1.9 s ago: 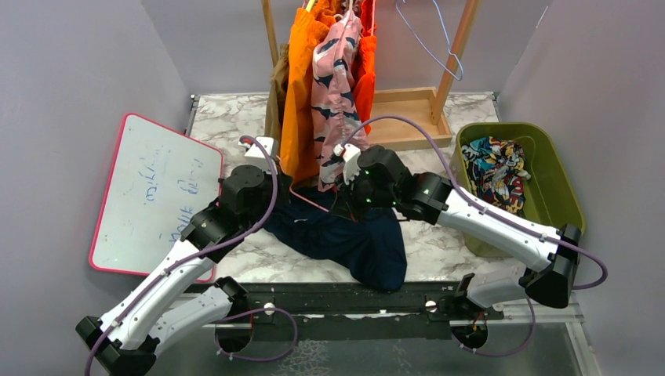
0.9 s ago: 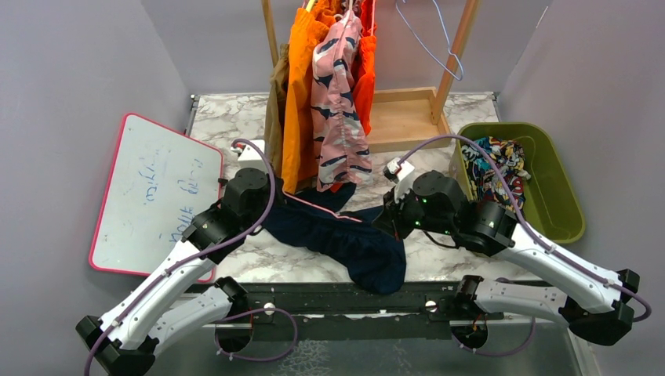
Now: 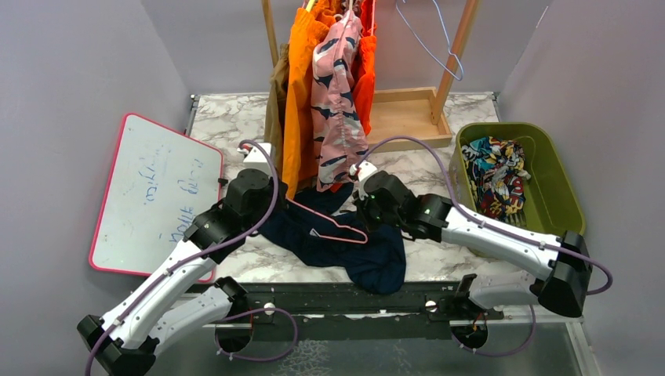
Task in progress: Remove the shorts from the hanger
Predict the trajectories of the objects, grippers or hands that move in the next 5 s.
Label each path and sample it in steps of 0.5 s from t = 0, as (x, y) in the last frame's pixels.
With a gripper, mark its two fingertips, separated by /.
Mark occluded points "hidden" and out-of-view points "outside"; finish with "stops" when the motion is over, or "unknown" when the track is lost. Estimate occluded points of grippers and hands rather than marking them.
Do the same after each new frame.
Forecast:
pink wire hanger: (311, 217) (314, 226) (314, 226) (314, 227) (346, 202) (378, 177) (410, 152) (446, 128) (426, 124) (406, 115) (397, 97)
robot's left gripper: (285, 185)/(285, 185) (294, 195)/(294, 195) (295, 194)/(295, 194) (294, 194)/(296, 194) (273, 190)/(303, 194) (267, 197)/(297, 198) (267, 199)/(297, 199) (267, 200)/(297, 200) (268, 201)/(299, 202) stops
robot's right gripper: (358, 215)/(358, 215) (360, 215)/(372, 207) (348, 261)/(358, 248) (357, 255)/(358, 255) (377, 251)/(377, 251) (408, 266)/(408, 266) (448, 251)/(449, 251) (465, 218)/(465, 218) (446, 207)/(447, 207) (426, 192)/(427, 192) (420, 155)/(420, 155)

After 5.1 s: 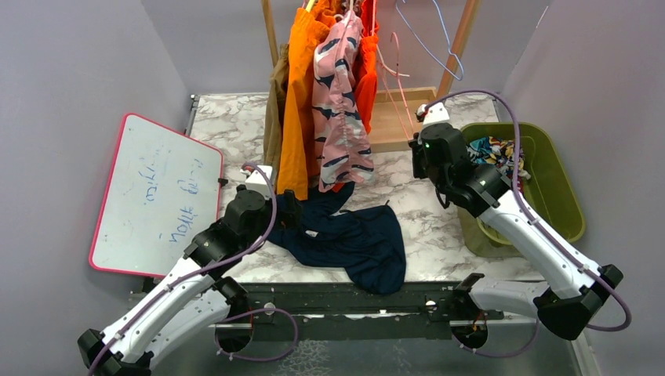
pink wire hanger: (395, 91) (411, 96) (428, 100) (411, 94) (402, 85) (403, 62) (406, 34) (406, 24) (404, 21) (411, 23) (411, 25)
light blue wire hanger: (431, 31) (432, 31) (433, 31) (422, 30) (429, 25) (437, 23) (430, 25) (436, 22) stops
robot's right gripper: (416, 155)/(417, 155) (431, 137)/(431, 137) (437, 160)/(438, 160) (419, 162)/(419, 162) (422, 137)/(423, 137) (423, 125)/(424, 125) (428, 92)/(429, 92) (419, 81)/(419, 81) (420, 79)/(421, 79) (437, 72)/(438, 72) (428, 78)/(428, 78)

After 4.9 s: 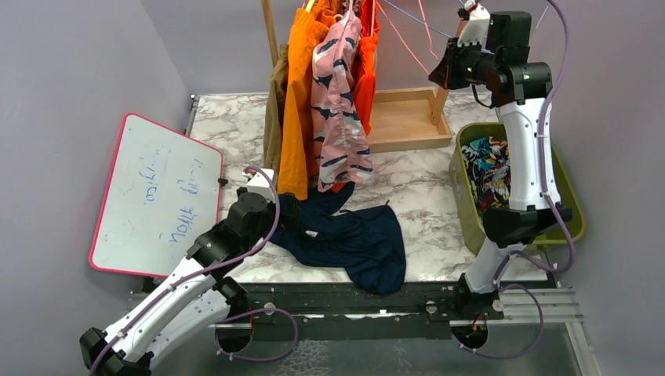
pink wire hanger: (410, 25) (412, 25) (414, 26) (423, 26) (434, 27) stops
robot's left gripper: (268, 205)/(299, 210) (268, 205)/(299, 210) (268, 205)/(299, 210) (268, 205)/(299, 210) (269, 205)/(299, 210) (264, 203)/(296, 207) (256, 200)/(288, 202) (242, 198)/(275, 196) stops
robot's right gripper: (429, 77)/(430, 77) (439, 74)/(440, 73) (433, 79)/(435, 79) (441, 93)/(457, 92) (450, 106)/(457, 106) (395, 201)/(407, 199) (345, 248)/(359, 232) (311, 242)/(324, 216) (312, 241)/(327, 220) (330, 238)/(332, 235) (329, 215)/(331, 211)

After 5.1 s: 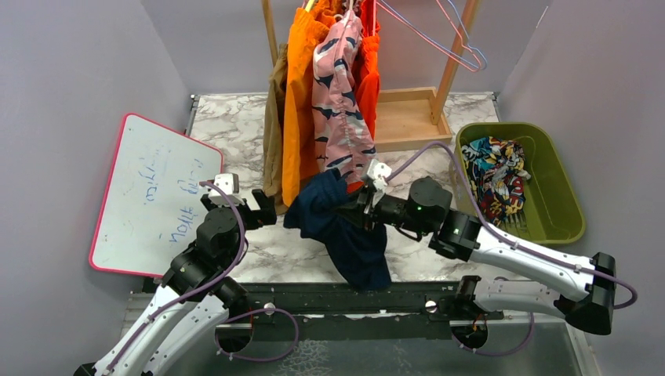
navy blue shorts: (342, 226) (354, 240) (355, 247) (349, 242) (354, 244) (368, 232) (371, 232) (374, 232) (377, 233) (363, 223) (374, 223)
robot's right gripper: (330, 205)/(332, 201) (350, 237)/(353, 234) (340, 250)/(359, 235) (333, 252)/(349, 241) (346, 245)/(356, 238) (375, 213)/(387, 207) (410, 168)/(425, 164) (385, 214)/(397, 209) (372, 241)/(401, 230) (360, 231)/(376, 227) (380, 223)/(385, 222)

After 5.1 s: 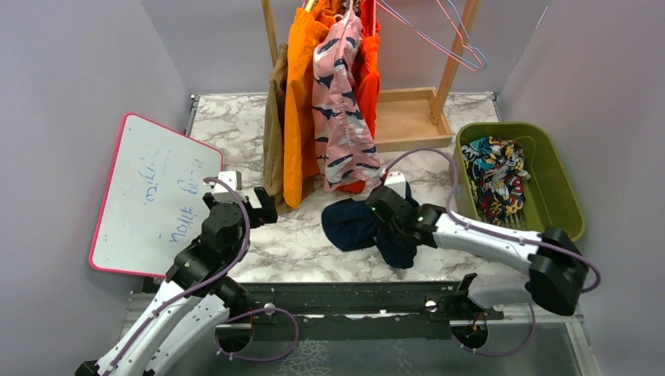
navy blue shorts: (376, 223) (419, 177) (461, 130) (511, 121) (513, 151) (493, 174) (488, 177) (488, 177) (483, 180) stops
green plastic bin: (515, 189) (515, 189) (515, 189) (515, 189) (515, 189) (513, 189) (506, 189) (506, 189) (498, 188) stops
robot's right gripper: (382, 218)/(387, 217) (406, 184)/(411, 184) (474, 104)/(481, 105) (541, 73)/(549, 75) (509, 143)/(516, 145) (469, 159)/(476, 160) (464, 155)/(488, 159) (463, 159)/(466, 159) (439, 161)/(442, 162) (445, 135)/(467, 141) (421, 135)/(437, 136)

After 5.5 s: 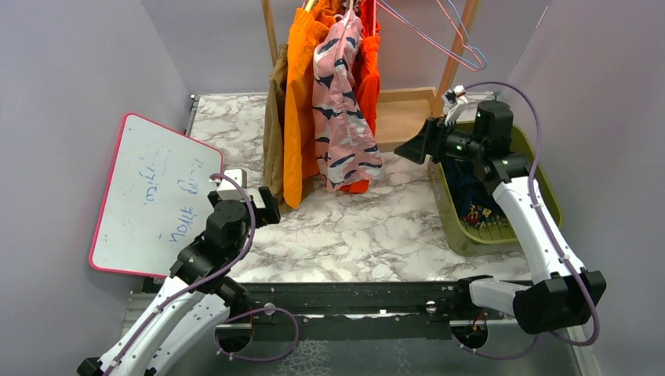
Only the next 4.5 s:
robot's right gripper: (396, 150)/(409, 146) (380, 142)/(401, 141) (385, 129)/(404, 134) (369, 127)/(387, 124) (365, 90)/(391, 87) (357, 69)/(381, 68) (365, 60)/(384, 58) (366, 58)/(381, 56) (373, 44)/(388, 42) (375, 42)/(390, 39)

